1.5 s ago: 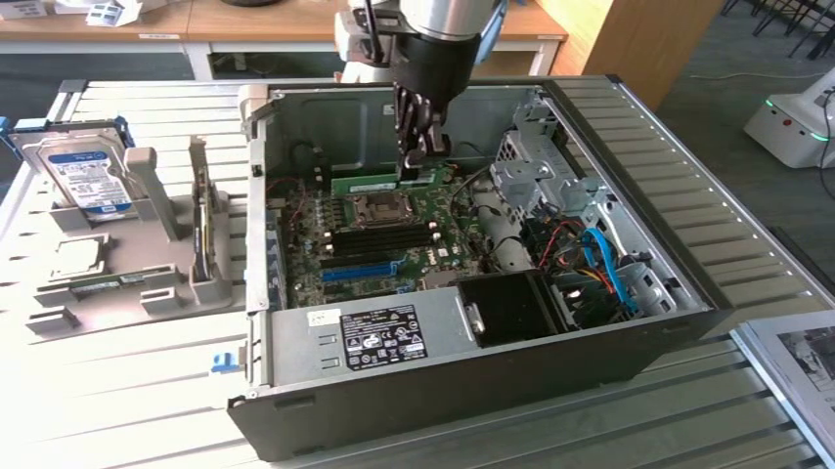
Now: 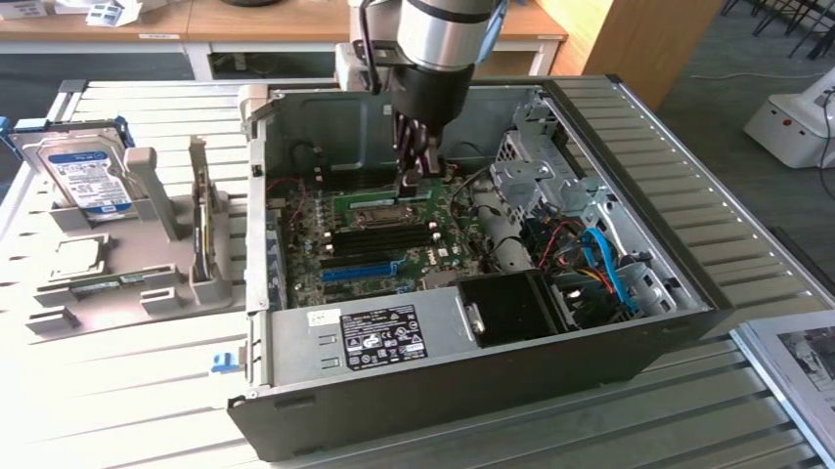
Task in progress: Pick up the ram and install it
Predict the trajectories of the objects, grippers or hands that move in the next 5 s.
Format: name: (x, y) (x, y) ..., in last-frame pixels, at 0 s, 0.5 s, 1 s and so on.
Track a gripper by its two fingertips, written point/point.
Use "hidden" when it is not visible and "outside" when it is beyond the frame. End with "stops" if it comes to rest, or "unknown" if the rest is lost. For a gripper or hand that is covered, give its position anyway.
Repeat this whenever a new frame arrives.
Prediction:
green RAM stick: (385, 198) (385, 204) (386, 210) (386, 215) (385, 217) (384, 219) (384, 219) (384, 220) (384, 222) stops
black robot gripper: (407, 197)/(407, 191) (407, 202)/(407, 198) (406, 208)/(406, 204) (406, 212)/(406, 208) (405, 214)/(405, 210) (404, 216)/(404, 212) (404, 216)/(404, 212) (404, 217)/(404, 213) (404, 219)/(404, 215) stops

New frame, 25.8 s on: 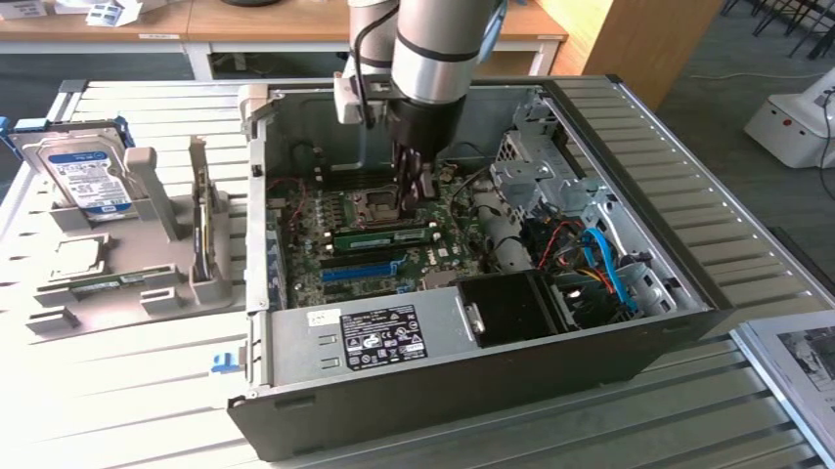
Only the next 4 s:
black robot gripper: (407, 218)/(404, 207) (409, 205)/(406, 195) (411, 193)/(407, 183) (412, 181)/(409, 171) (414, 173)/(410, 164) stops

